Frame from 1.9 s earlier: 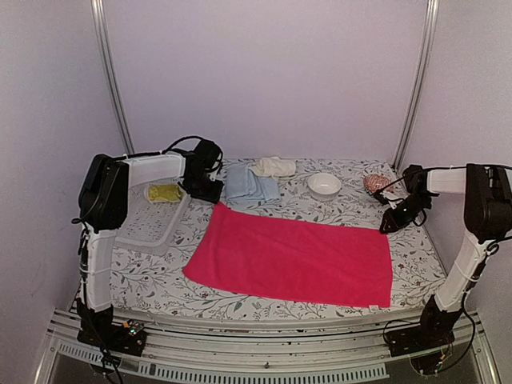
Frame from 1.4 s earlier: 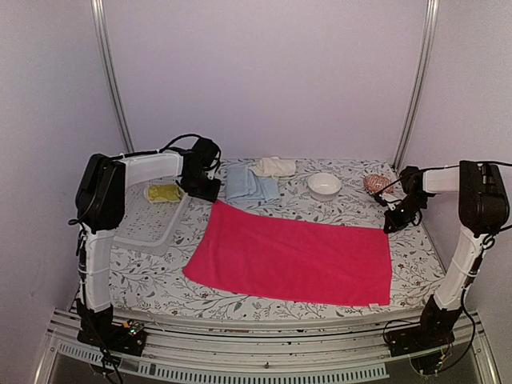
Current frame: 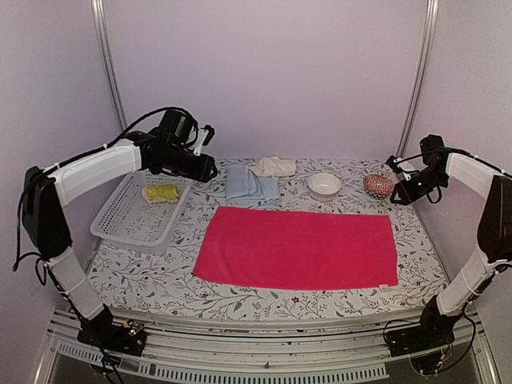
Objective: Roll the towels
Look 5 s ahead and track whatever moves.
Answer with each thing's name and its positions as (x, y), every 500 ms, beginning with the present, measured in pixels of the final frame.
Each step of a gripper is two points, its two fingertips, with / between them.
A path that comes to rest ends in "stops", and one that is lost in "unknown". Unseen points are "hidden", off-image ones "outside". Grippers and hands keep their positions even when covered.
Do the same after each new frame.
pink towel: (298, 248) (298, 248) (298, 248) (298, 248) (298, 248) (298, 250) (299, 256) (299, 261) stops
robot's left gripper: (205, 172)/(217, 175) (208, 234)/(216, 236) (200, 251)/(210, 254) (195, 258)/(205, 261) (192, 262)/(204, 264) (192, 272)/(200, 274) (192, 284)/(192, 284) (189, 299)/(195, 300) (190, 252)/(202, 255) (207, 225)/(216, 227) (197, 214)/(204, 217)
robot's right gripper: (391, 200)/(399, 196) (391, 271)/(394, 266) (396, 288)/(398, 280) (398, 289)/(400, 281) (397, 288)/(399, 280) (398, 286)/(399, 285) (406, 295)/(406, 294) (419, 305)/(418, 300) (404, 266)/(404, 257) (391, 274)/(394, 268) (379, 266)/(383, 262)

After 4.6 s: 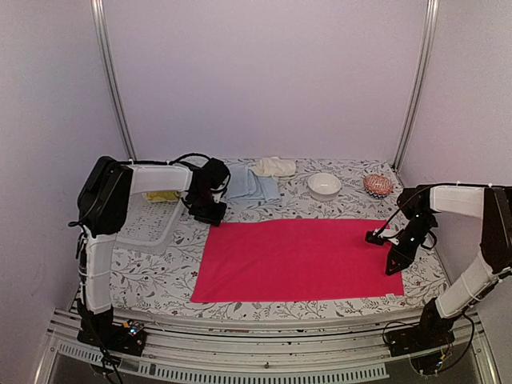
robot's left gripper: (209, 222)/(217, 225) (196, 214)/(204, 216) (209, 204)/(216, 206) (212, 207)/(220, 210) (211, 211)/(219, 213) (208, 209)/(218, 212) (209, 218)/(218, 220) (209, 221)/(216, 223) (210, 221)/(216, 223) (212, 224)/(213, 225) (208, 216)/(208, 216)
robot's right gripper: (388, 273)/(390, 267) (377, 254)/(381, 249) (383, 212)/(388, 210) (384, 221)/(390, 220) (384, 221)/(387, 220) (385, 218)/(385, 217) (382, 215)/(383, 215) stops

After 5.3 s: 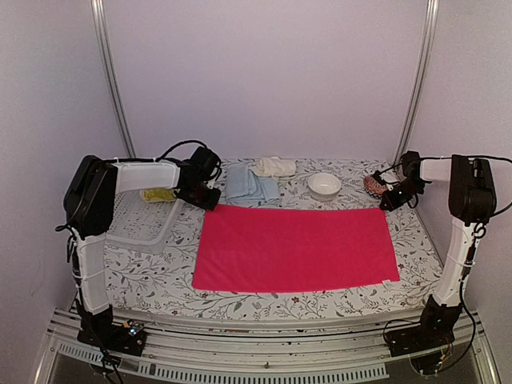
pink towel: (294, 249) (294, 243) (292, 243) (293, 246) (294, 251) (294, 257) (294, 261) (294, 263) (293, 266) stops
robot's left gripper: (208, 204)/(208, 204) (208, 201)/(208, 201) (205, 195)/(205, 195) (205, 208)/(205, 208) (201, 218)/(201, 218) (196, 238)/(196, 238) (196, 255)/(196, 255) (194, 262)/(194, 262) (191, 258)/(191, 258) (183, 272)/(189, 273) (185, 256)/(192, 257)
robot's right gripper: (382, 207)/(382, 207) (384, 197)/(385, 197) (387, 202)/(387, 202) (398, 206)/(398, 205) (398, 229)/(398, 229) (399, 248)/(400, 247) (402, 259)/(403, 259) (403, 260)/(404, 260) (403, 264)/(403, 264) (401, 278)/(402, 273) (401, 255)/(404, 248)

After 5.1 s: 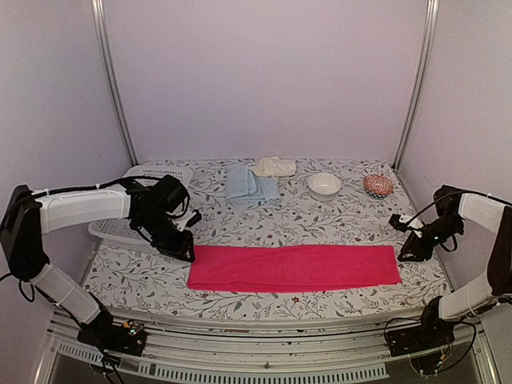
pink towel: (295, 268) (295, 268) (295, 268) (306, 261) stops
robot's left gripper: (187, 259)/(195, 261) (205, 268)/(211, 274) (199, 253)/(206, 258) (202, 246)/(209, 251) (224, 253)/(229, 260) (222, 277)/(226, 286) (219, 284)/(220, 288) (218, 275)/(218, 275) (215, 269)/(215, 269) (215, 267)/(215, 267) (213, 285)/(213, 285)
robot's right gripper: (400, 258)/(403, 252) (395, 254)/(399, 249) (390, 247)/(394, 244) (395, 228)/(396, 228) (398, 222)/(403, 220) (402, 260)/(406, 255) (402, 260)/(407, 255) (405, 265)/(409, 259) (411, 264)/(415, 256) stops

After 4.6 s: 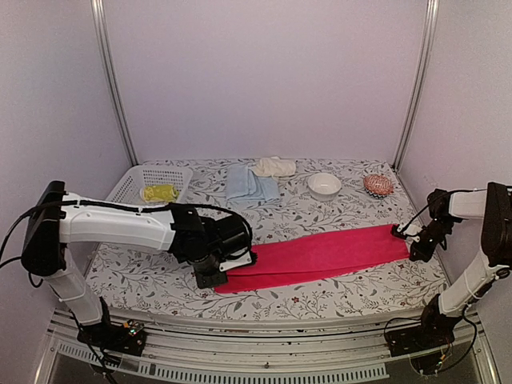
robot's left gripper: (215, 276)/(215, 276) (212, 287)/(212, 287) (209, 286)/(211, 293) (202, 229)/(211, 234) (204, 243)/(213, 245) (206, 250)/(215, 250) (207, 252)/(217, 252) (210, 253)/(216, 254) (210, 245)/(217, 246) (215, 246)/(223, 249) (213, 253)/(220, 257)
robot's right gripper: (412, 258)/(413, 257) (414, 264)/(414, 263) (416, 267)/(417, 261) (410, 229)/(413, 223) (397, 233)/(402, 231) (393, 228)/(398, 226) (393, 231)/(397, 229) (395, 231)/(400, 229) stops

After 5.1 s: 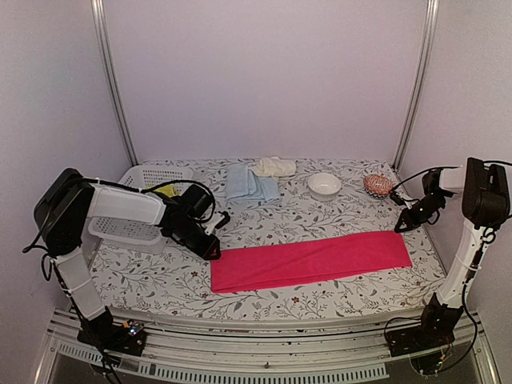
pink towel: (309, 262) (308, 260) (307, 247) (308, 228) (311, 227) (313, 243) (316, 236) (316, 236) (315, 237) (314, 240) (312, 241)
robot's left gripper: (213, 254)/(220, 258) (213, 251)/(218, 253) (214, 240)/(214, 240) (207, 200)/(207, 200) (203, 200)/(203, 200) (214, 236)/(214, 236) (222, 215)/(232, 218) (230, 222)/(235, 224) (230, 249)/(233, 250) (226, 262)/(228, 263) (228, 238)/(235, 242)
robot's right gripper: (397, 230)/(398, 230) (397, 230)/(398, 230) (400, 220)/(401, 220) (409, 188)/(410, 188) (423, 177)/(423, 176) (421, 213)/(422, 212) (398, 210)/(405, 208) (403, 229)/(408, 226) (405, 247)/(409, 245) (414, 237)/(418, 234) (428, 218)/(435, 214)

